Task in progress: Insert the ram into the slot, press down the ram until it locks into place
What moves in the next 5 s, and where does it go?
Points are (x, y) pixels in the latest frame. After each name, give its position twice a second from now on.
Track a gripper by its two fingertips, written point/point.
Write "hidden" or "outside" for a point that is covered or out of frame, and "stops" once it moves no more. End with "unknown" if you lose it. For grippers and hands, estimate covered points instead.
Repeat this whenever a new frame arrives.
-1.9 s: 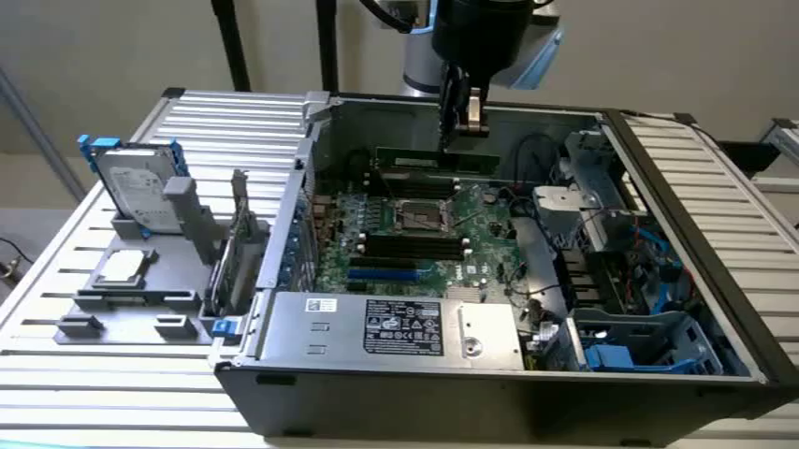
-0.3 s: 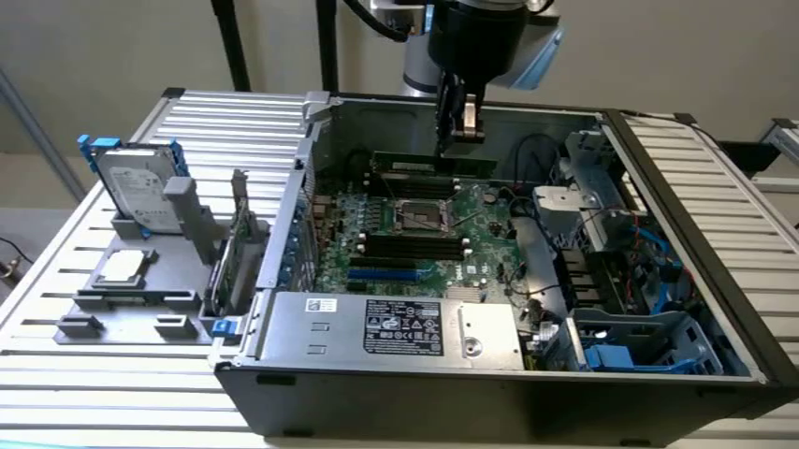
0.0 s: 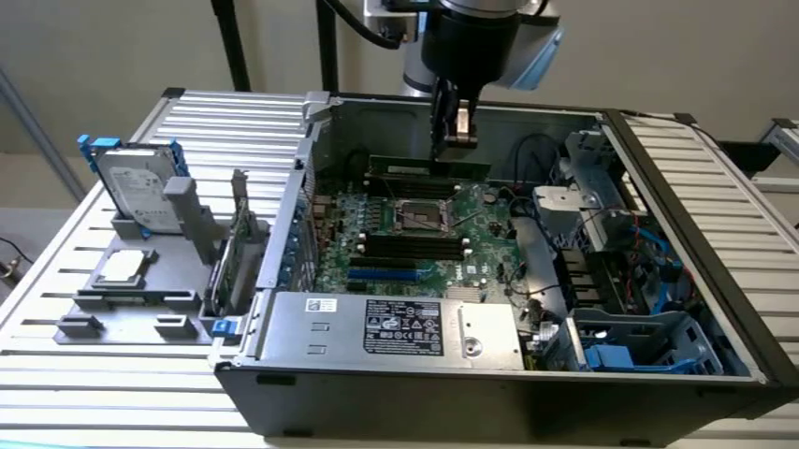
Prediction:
green RAM stick: (429, 168) (427, 175) (425, 180) (423, 186) (423, 192) (423, 198) (422, 205) (421, 210) (420, 216) (419, 221) (418, 227)
black robot gripper: (433, 163)/(436, 157) (431, 170)/(433, 163) (429, 176)/(431, 170) (428, 182)/(431, 176) (427, 188)/(430, 181) (427, 193)/(429, 187) (427, 200)/(429, 193) (425, 205)/(428, 199) (424, 211)/(427, 205) (424, 216)/(426, 210) (423, 222)/(426, 215)

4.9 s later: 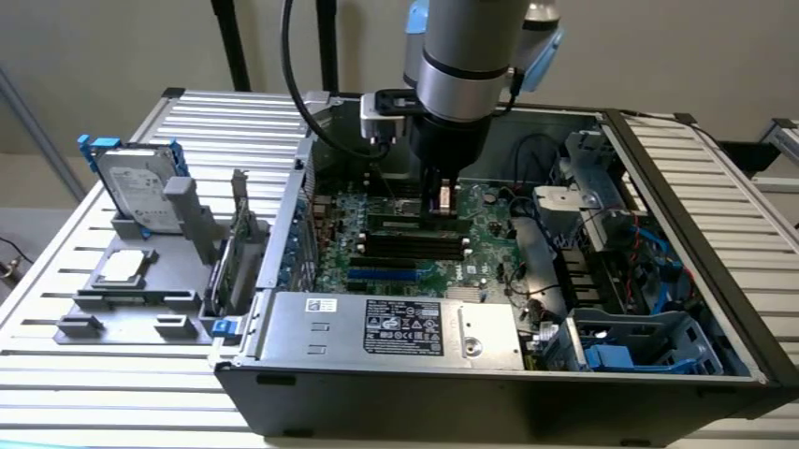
black robot gripper: (423, 221)/(426, 215) (422, 225)/(425, 219) (422, 229)/(424, 223) (422, 230)/(424, 224) (422, 230)/(424, 224) (422, 230)/(424, 223) (422, 231)/(424, 225) stops

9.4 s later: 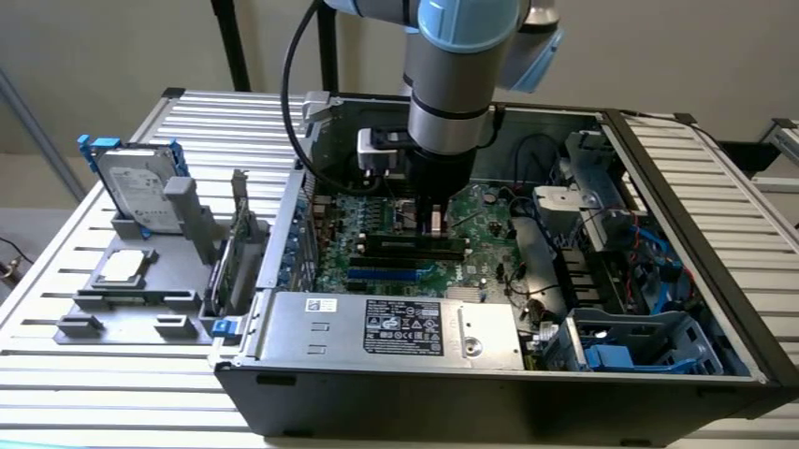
black robot gripper: (418, 241)/(421, 234) (418, 241)/(421, 235) (418, 241)/(421, 235) (418, 242)/(421, 235) (418, 242)/(421, 236) (418, 244)/(421, 234) (418, 246)/(421, 232) (418, 245)/(421, 229) (419, 237)/(422, 220) stops

